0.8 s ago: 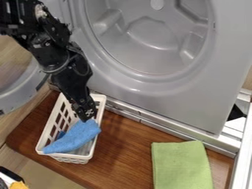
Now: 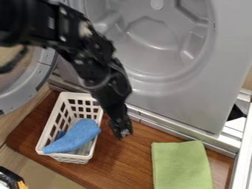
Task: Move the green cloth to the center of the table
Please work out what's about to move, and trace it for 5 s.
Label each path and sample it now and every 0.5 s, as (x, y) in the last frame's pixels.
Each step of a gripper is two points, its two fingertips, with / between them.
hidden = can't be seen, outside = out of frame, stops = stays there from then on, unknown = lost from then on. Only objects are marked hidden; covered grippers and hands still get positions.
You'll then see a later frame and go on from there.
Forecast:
green cloth: (182, 166) (182, 166) (182, 166) (179, 167) (177, 167) (163, 169) (146, 169) (133, 169) (126, 169) stops
blue cloth: (74, 137) (74, 137) (74, 137) (74, 137) (74, 137) (74, 137) (74, 137) (72, 138) (69, 138) stops
black robot gripper: (126, 137)/(120, 139) (154, 159)/(147, 159) (165, 181)/(157, 180) (167, 182)/(159, 181) (168, 183)/(160, 181) (153, 183)/(145, 181) (134, 178)/(126, 179) (122, 171)/(115, 172) (120, 153)/(113, 154) (122, 139)/(115, 139) (123, 136)/(116, 136)

